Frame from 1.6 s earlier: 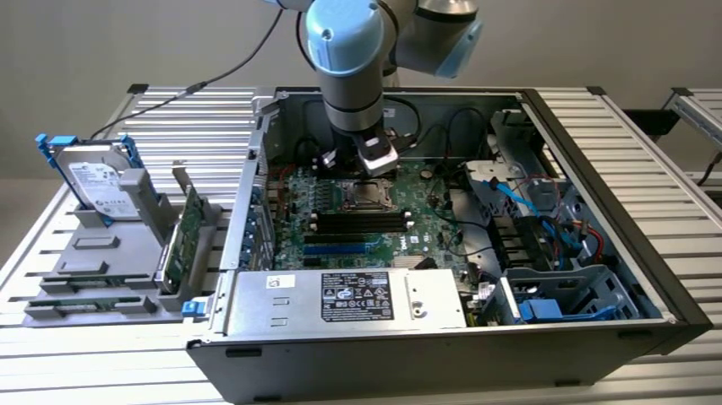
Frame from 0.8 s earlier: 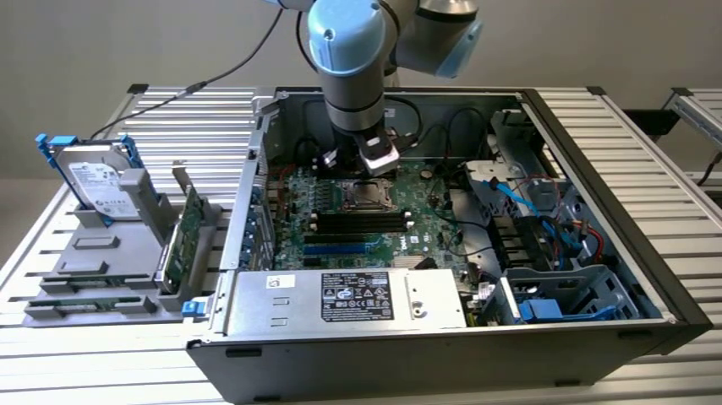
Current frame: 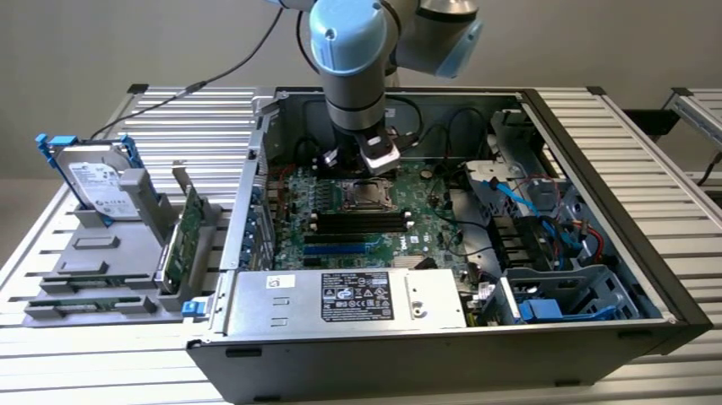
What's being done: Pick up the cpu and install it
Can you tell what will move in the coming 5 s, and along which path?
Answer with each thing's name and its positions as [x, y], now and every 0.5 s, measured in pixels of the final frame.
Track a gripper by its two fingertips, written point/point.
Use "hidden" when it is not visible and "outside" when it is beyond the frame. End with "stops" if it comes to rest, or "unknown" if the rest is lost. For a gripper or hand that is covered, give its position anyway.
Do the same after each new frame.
gripper: [365, 175]/[365, 175] [364, 174]/[365, 174] [364, 170]/[364, 170] [363, 165]/[363, 165] [359, 165]/[359, 165] [354, 165]/[354, 165] [352, 166]/[352, 166] [349, 166]/[349, 166] stops

